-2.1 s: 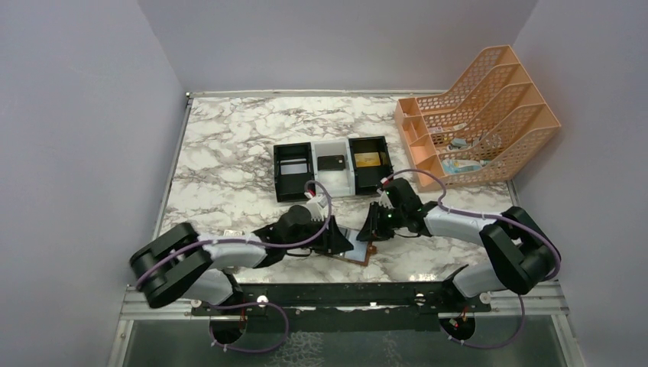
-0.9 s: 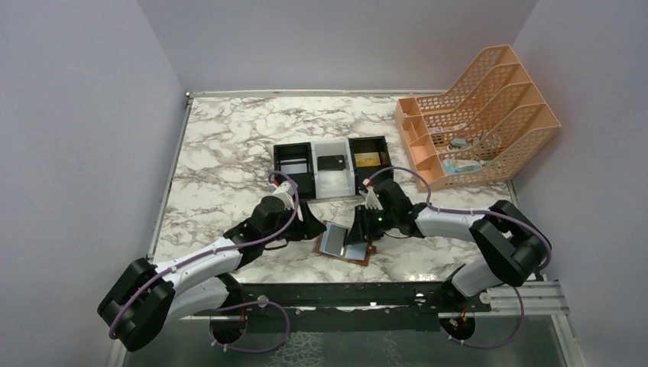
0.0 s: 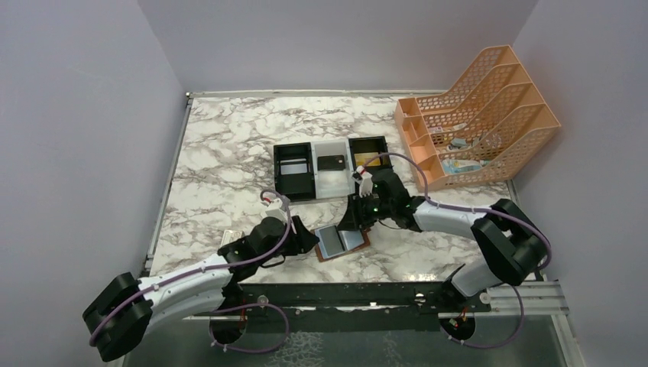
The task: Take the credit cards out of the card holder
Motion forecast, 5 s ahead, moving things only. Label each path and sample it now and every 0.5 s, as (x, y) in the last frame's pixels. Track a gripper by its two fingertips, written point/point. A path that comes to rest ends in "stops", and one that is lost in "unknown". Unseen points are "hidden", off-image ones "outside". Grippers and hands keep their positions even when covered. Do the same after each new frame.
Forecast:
robot's left gripper: (307, 239)/(318, 238) (310, 237)/(321, 235) (320, 235)/(329, 235) (325, 236)/(333, 236) (329, 246)/(336, 246) (331, 248)/(334, 248) stops
robot's right gripper: (338, 228)/(344, 226) (340, 235)/(343, 233) (345, 247)/(347, 247) (342, 238)/(345, 238) (344, 244)/(346, 244) (344, 246)/(346, 247) stops

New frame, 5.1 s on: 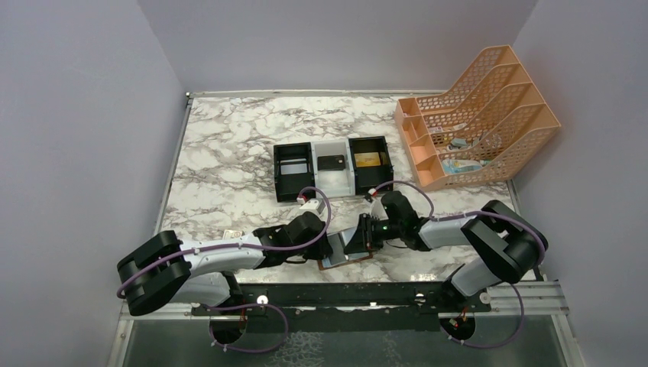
black credit card: (336, 248) (337, 248) (339, 246) (342, 244) (342, 244) (340, 245) (338, 245) (338, 244) (342, 233) (351, 215) (353, 187)
robot's left gripper: (327, 250)/(331, 250) (327, 250)/(331, 250) (328, 248)/(332, 248) (318, 247)/(326, 248) (330, 246)/(338, 247) (330, 249)/(334, 250) (330, 250)/(333, 250) (328, 250)/(331, 250) (325, 248)/(331, 249) (316, 237)/(336, 242) (281, 212)/(308, 211)
robot's right gripper: (344, 250)/(347, 251) (345, 251)/(346, 251) (350, 250)/(350, 250) (352, 249)/(352, 249) (351, 250)/(352, 250) (347, 249)/(349, 249) (340, 245)/(343, 245) (340, 249)/(341, 249) (346, 236)/(347, 236) (355, 216)/(356, 215) (360, 190)/(361, 190)

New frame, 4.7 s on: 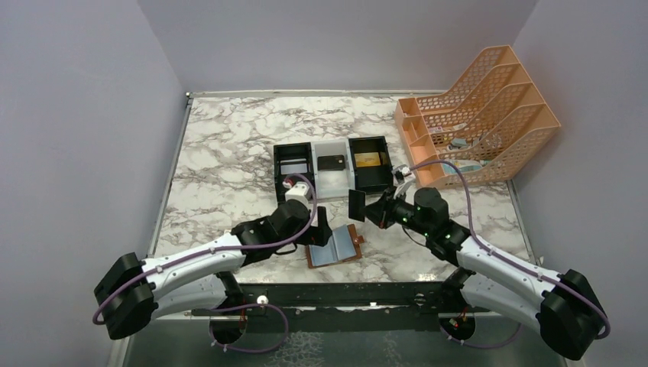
black credit card: (356, 205) (350, 174) (344, 169) (338, 163) hidden hidden hidden hidden hidden hidden (335, 162)
robot's left gripper: (305, 227)/(330, 231) (270, 201)/(299, 198) (240, 196)/(270, 192) stops
robot's right gripper: (360, 209)/(361, 209) (354, 178)/(355, 178) (347, 159)/(348, 158) (345, 157)/(345, 156) (338, 154)/(338, 152) (337, 157)/(337, 156) (337, 157)/(337, 156) (336, 159)/(336, 158) (336, 164)/(336, 157) (337, 167)/(336, 156) (332, 158)/(336, 145)

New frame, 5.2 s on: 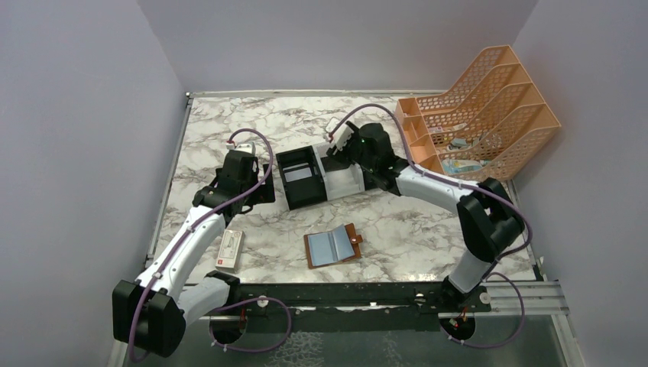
robot's right gripper: (333, 150)/(344, 135) (346, 159)/(369, 149) (346, 164)/(369, 158) (349, 172)/(371, 166) (358, 187)/(379, 181) (360, 181)/(381, 176) (327, 222)/(342, 213) (319, 248)/(333, 240) (313, 252)/(330, 243) (313, 250)/(326, 243) (319, 249)/(326, 245)

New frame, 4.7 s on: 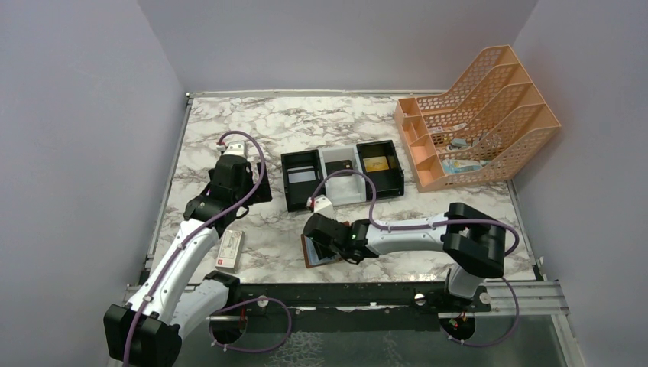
brown card holder: (330, 245) (331, 248) (333, 249) (335, 250) (337, 250) (342, 250) (350, 248) stops
robot's left gripper: (236, 191)/(266, 188) (256, 193)/(284, 191) (311, 230)/(330, 232) (317, 243)/(336, 240) (328, 238)/(345, 234) (339, 234)/(350, 230) (359, 234)/(369, 231) (358, 240)/(371, 236) (363, 238)/(375, 235) (323, 223)/(346, 219) (287, 226)/(311, 218)
robot's right gripper: (317, 248)/(326, 243) (323, 248)/(329, 245) (330, 247)/(335, 246) (332, 247)/(337, 247) (332, 247)/(338, 247) (338, 243)/(347, 243) (358, 241)/(372, 243) (372, 237)/(386, 239) (375, 226)/(387, 228) (362, 229)/(374, 227) (339, 238)/(353, 234)

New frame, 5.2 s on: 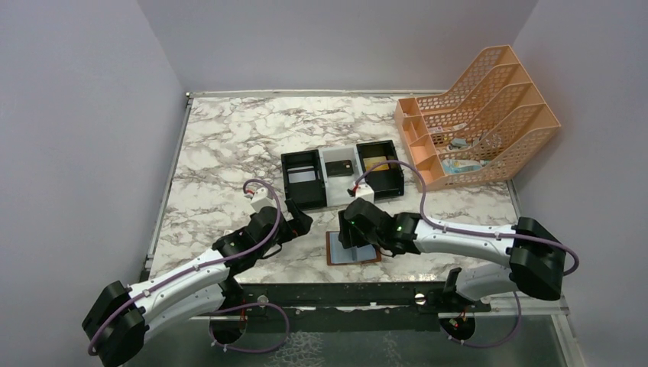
robot's left gripper: (287, 226)/(311, 218) (287, 225)/(311, 217) (289, 227)/(312, 219) (303, 232)/(324, 227) (328, 241)/(344, 243) (339, 246)/(354, 248) (344, 248)/(356, 251) (356, 245)/(367, 248) (364, 245)/(376, 247) (349, 233)/(368, 236) (315, 215)/(342, 214)
robot's right gripper: (340, 237)/(355, 233) (334, 243)/(353, 237) (335, 241)/(350, 237) (335, 239)/(343, 237) (339, 239)/(344, 239) (340, 240)/(346, 241) (341, 240)/(350, 241) (366, 209)/(381, 211) (378, 211)/(393, 212) (372, 222)/(385, 221) (361, 229)/(373, 225)

